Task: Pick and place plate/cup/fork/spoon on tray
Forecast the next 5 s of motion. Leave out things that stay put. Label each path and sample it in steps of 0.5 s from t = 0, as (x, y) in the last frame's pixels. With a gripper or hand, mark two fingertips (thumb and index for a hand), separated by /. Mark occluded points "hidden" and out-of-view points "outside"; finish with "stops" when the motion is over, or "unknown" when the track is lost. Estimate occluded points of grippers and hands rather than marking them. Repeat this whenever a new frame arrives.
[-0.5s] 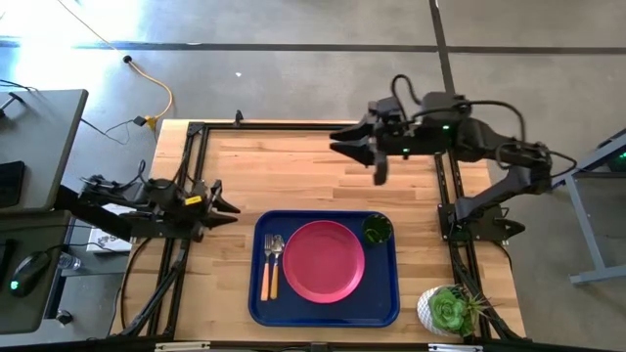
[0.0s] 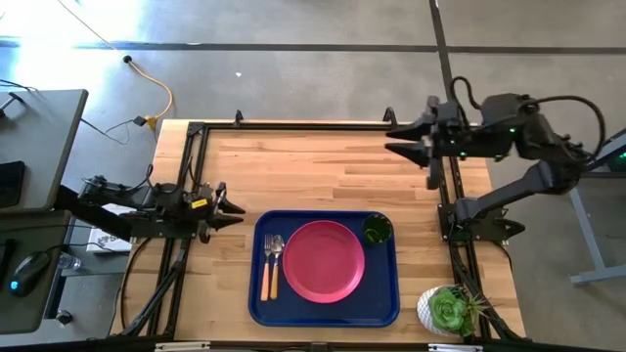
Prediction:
human hand: outside outside outside outside outside outside outside (0, 307)/(8, 294) (3, 279)/(28, 259) (1, 277)/(23, 260) (0, 276)/(19, 261)
robot's right gripper: (385, 145)/(385, 136) (408, 161)/(409, 152) (405, 189)/(405, 182) (398, 206)/(397, 199) (396, 215)/(393, 208) (394, 209)/(393, 202) stops

